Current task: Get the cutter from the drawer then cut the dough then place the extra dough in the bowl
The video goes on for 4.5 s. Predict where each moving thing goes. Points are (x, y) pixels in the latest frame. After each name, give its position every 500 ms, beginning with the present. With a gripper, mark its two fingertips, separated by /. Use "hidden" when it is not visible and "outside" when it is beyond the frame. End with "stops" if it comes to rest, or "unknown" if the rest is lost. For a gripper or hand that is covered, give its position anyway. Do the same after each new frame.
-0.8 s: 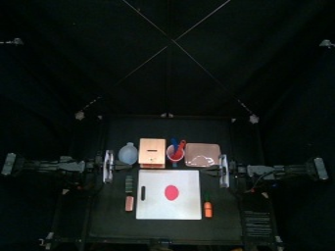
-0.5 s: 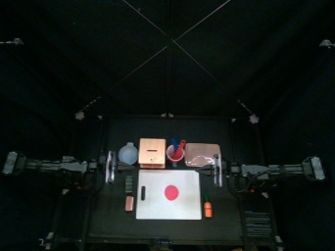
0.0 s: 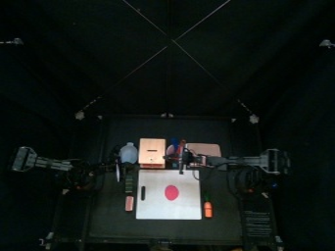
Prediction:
robot's left gripper: (138, 168)/(138, 168) (140, 169)/(140, 169) (144, 168)/(145, 169) (147, 168)/(150, 169) (147, 171)/(152, 169) (151, 167)/(156, 166) (151, 166)/(155, 165) (150, 166)/(154, 165) (150, 166)/(154, 166) (149, 173)/(154, 172)
robot's right gripper: (166, 159)/(166, 159) (145, 152)/(145, 151) (146, 154)/(146, 154) (147, 157)/(147, 157) stops

